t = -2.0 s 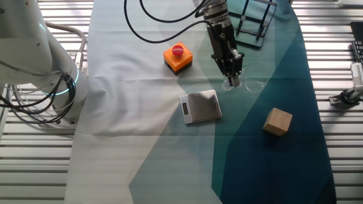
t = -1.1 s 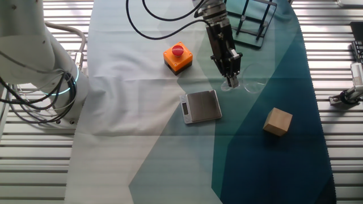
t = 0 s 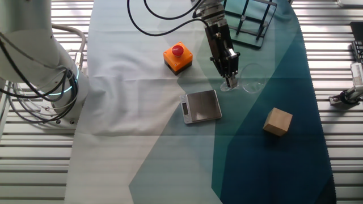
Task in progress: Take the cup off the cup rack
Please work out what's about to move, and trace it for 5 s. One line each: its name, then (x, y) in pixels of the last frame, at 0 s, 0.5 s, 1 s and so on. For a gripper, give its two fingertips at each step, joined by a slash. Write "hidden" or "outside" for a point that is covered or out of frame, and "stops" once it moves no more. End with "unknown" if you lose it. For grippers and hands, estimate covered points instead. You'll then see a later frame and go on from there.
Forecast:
clear plastic cup: (244, 79) (244, 78) (244, 78) (244, 80) (245, 89) (248, 103) (249, 106) stops
gripper: (232, 86)/(234, 86) (232, 85)/(234, 85) (232, 85)/(234, 85) (233, 85)/(234, 85) (232, 84)/(235, 84) (232, 84)/(235, 84) (233, 83)/(236, 83) (237, 79)/(240, 79) (244, 72)/(247, 73) (245, 71)/(246, 71) (246, 66)/(246, 66)

